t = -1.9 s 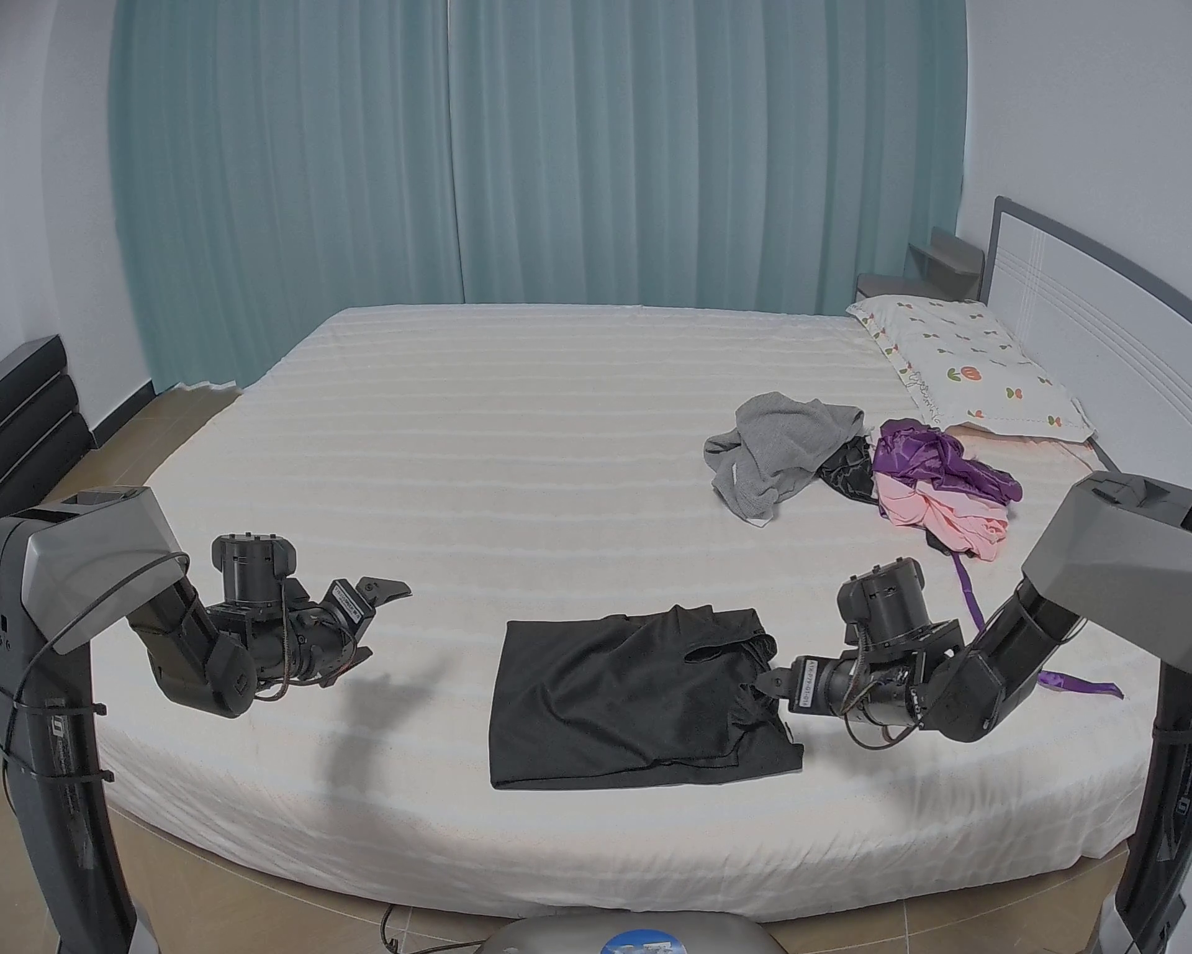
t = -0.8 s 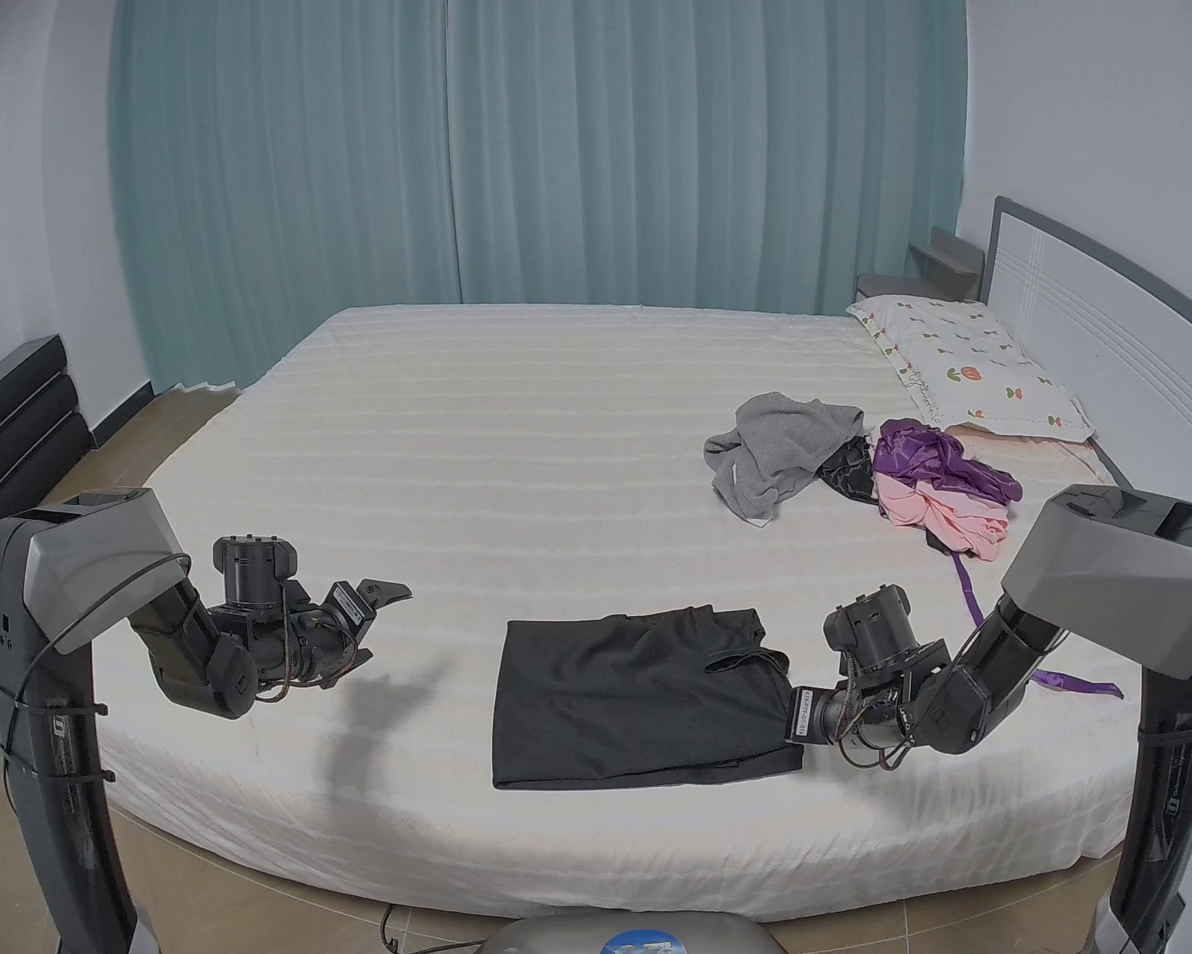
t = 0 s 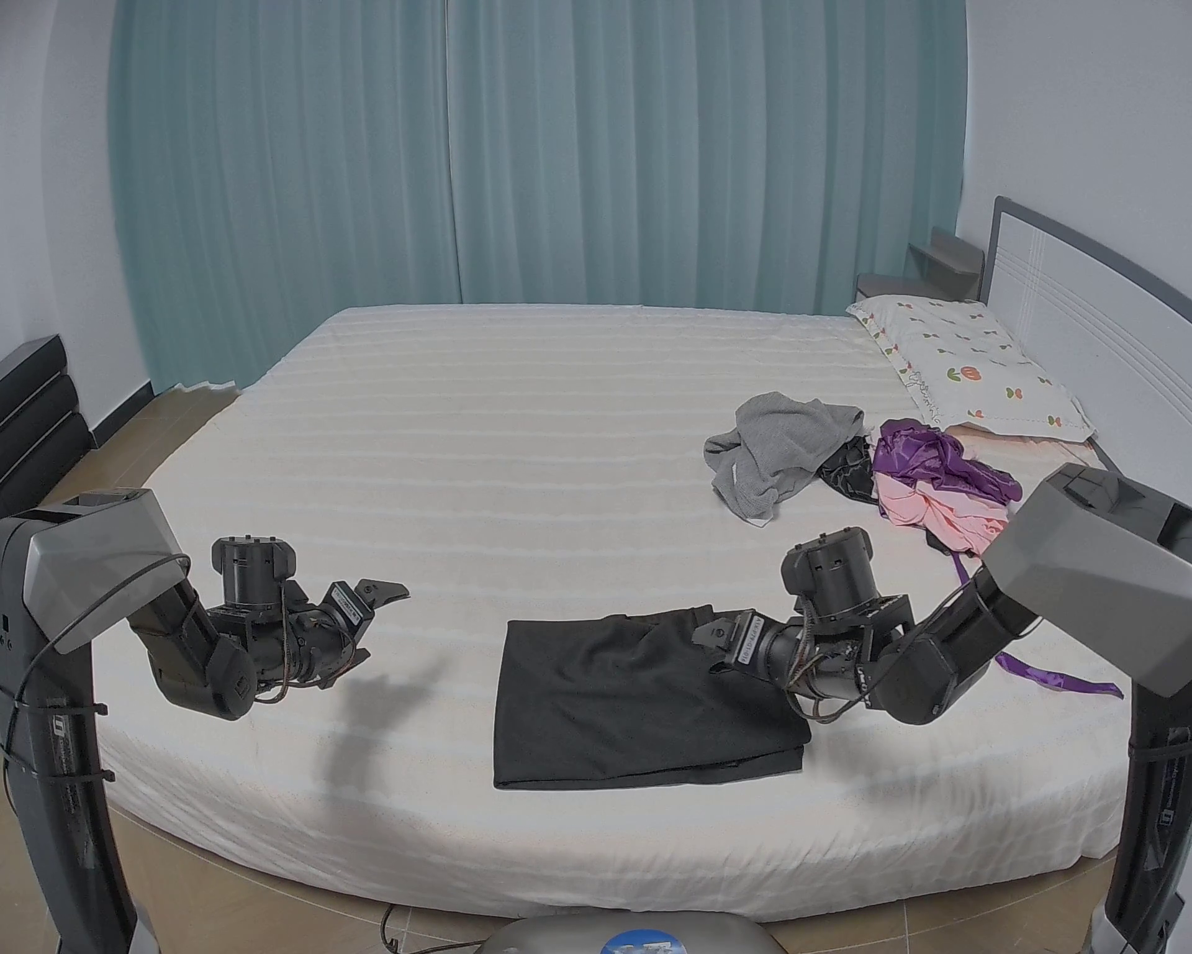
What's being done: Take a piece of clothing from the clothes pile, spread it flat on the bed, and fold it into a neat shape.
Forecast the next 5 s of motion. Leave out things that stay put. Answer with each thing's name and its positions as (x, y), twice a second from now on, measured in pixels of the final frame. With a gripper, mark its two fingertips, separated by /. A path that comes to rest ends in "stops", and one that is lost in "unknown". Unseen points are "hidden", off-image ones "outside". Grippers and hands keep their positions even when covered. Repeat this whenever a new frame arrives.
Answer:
robot's left gripper: (367, 652)/(404, 594) (366, 656)/(405, 600) (367, 656)/(406, 599) (367, 655)/(406, 599) (367, 654)/(406, 597) (379, 646)/(421, 591) (389, 646)/(433, 592) (454, 628)/(505, 578) (472, 624)/(527, 578) (505, 635)/(562, 596) (515, 612)/(519, 610)
robot's right gripper: (702, 638)/(777, 669) (647, 654)/(722, 682) (686, 603)/(754, 634) (736, 584)/(795, 619) (766, 597)/(772, 601) (787, 585)/(791, 588) (738, 581)/(791, 617) (770, 609)/(773, 611) (785, 598)/(788, 600) stops

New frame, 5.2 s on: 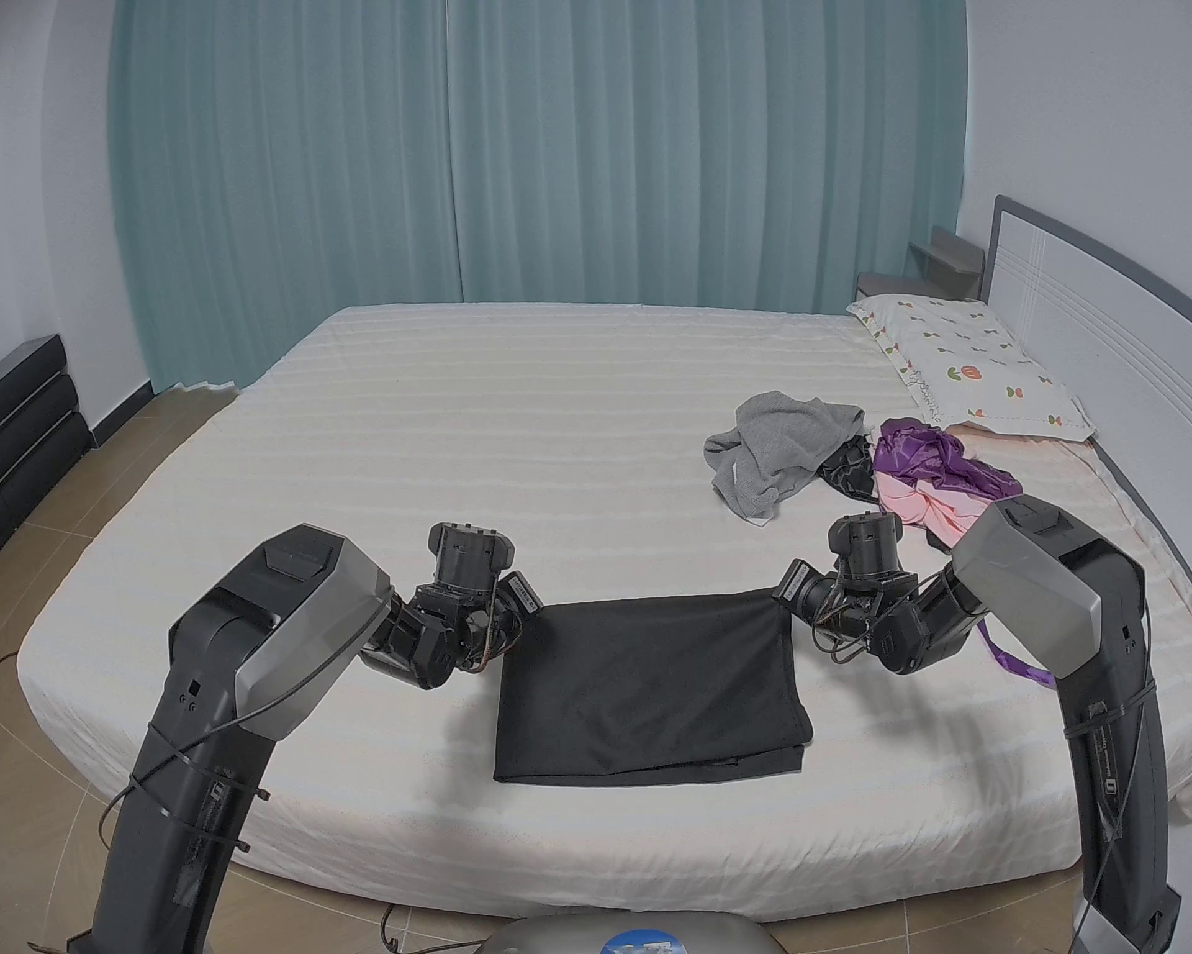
robot's left gripper: (509, 607)/(513, 604) (507, 618)/(525, 606) (481, 634)/(536, 587) (431, 654)/(479, 595) (422, 648)/(469, 587) (413, 651)/(460, 590) (440, 659)/(494, 605) (470, 682)/(539, 652) (504, 678)/(572, 652) (527, 674)/(532, 671) (520, 670)/(525, 667)
robot's right gripper: (784, 593)/(787, 595) (772, 597)/(787, 607) (762, 639)/(819, 671) (763, 707)/(824, 731) (773, 720)/(796, 728) (803, 733)/(806, 735) (785, 728)/(828, 743) (775, 689)/(831, 727) (774, 688)/(828, 728) (783, 677)/(836, 720) (794, 663)/(842, 712)

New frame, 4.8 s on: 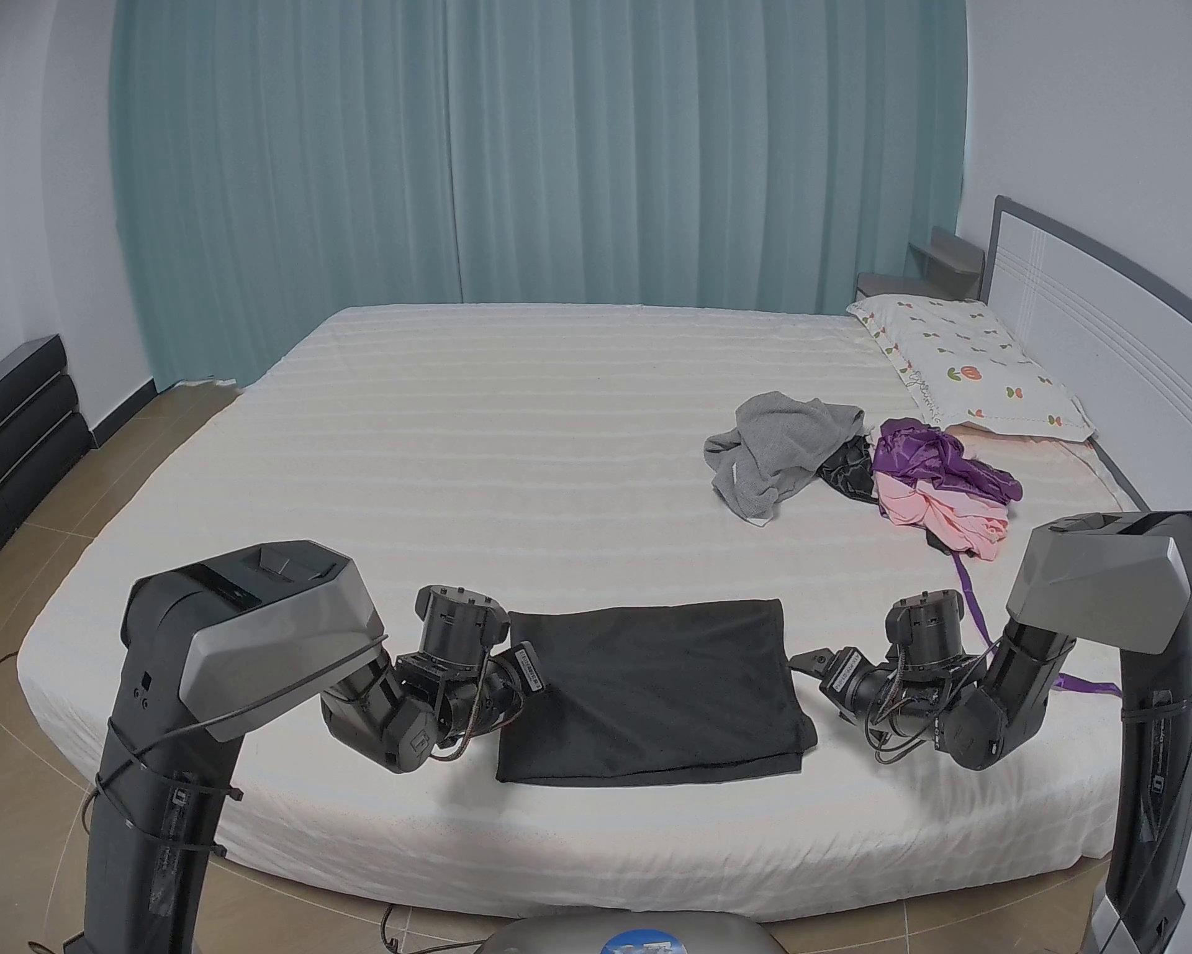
robot's left gripper: (523, 673)/(528, 670) (515, 667)/(520, 665) (510, 659)/(515, 656) (503, 653)/(508, 651) (501, 652)/(506, 649) (503, 654)/(508, 651) (476, 677)/(539, 636) (446, 660)/(501, 608) (382, 584)/(442, 523) (236, 555)/(309, 506) (138, 567)/(213, 528)
robot's right gripper: (793, 665)/(843, 712) (794, 660)/(841, 710) (795, 658)/(840, 711) (794, 659)/(840, 711) (794, 660)/(840, 712) (794, 661)/(840, 713) (793, 661)/(839, 713) (795, 661)/(844, 711) (848, 582)/(906, 625) (963, 558)/(1028, 576) (1060, 587)/(1124, 587)

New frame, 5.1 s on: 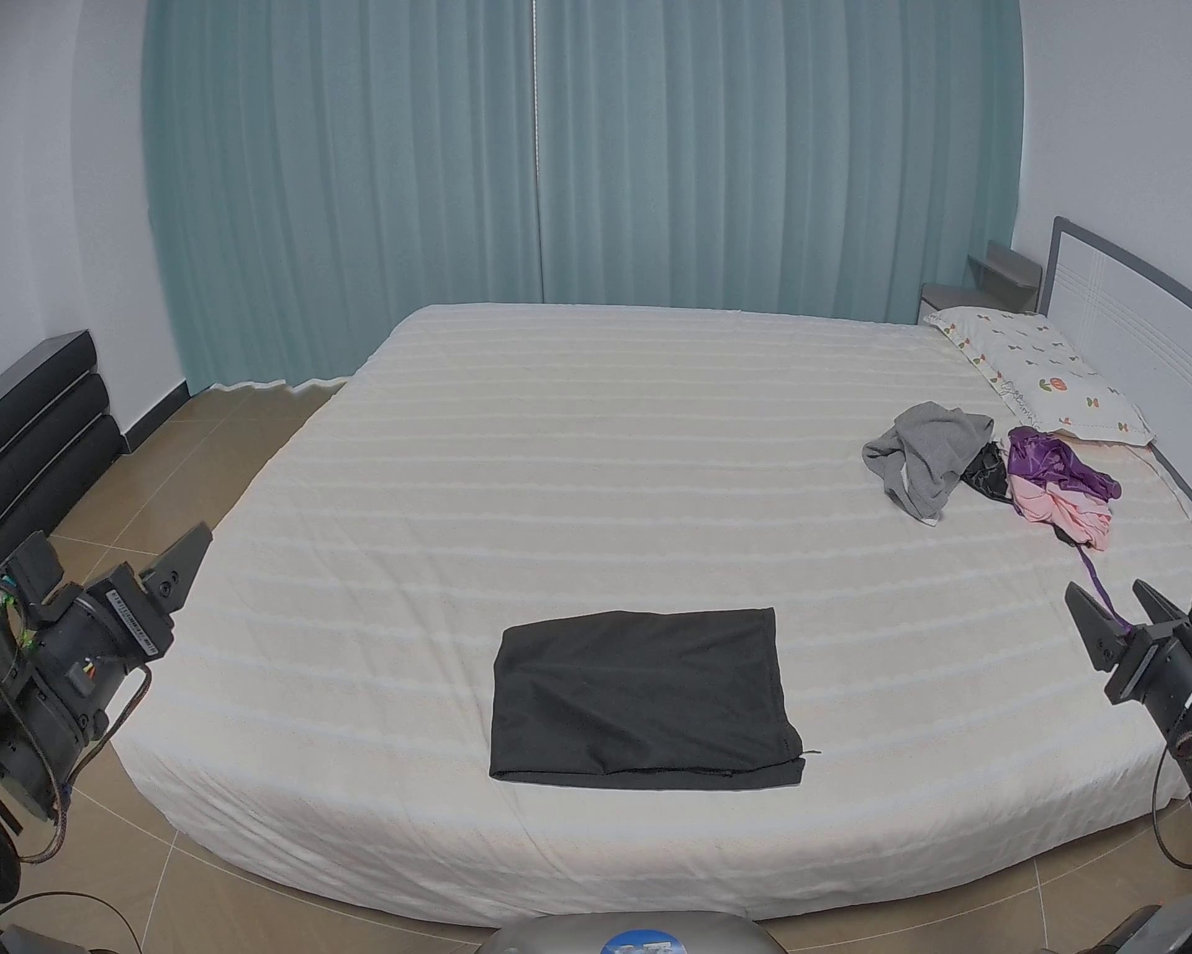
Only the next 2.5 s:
robot's left gripper: (129, 572)/(203, 534) (53, 620)/(122, 597) outside/(9, 681) outside outside (10, 769)/(82, 794)
robot's right gripper: (1070, 589)/(1134, 588) (1108, 715)/(1169, 693) (1166, 766)/outside (1172, 776)/outside (1169, 758)/outside (1107, 816)/(1173, 769)

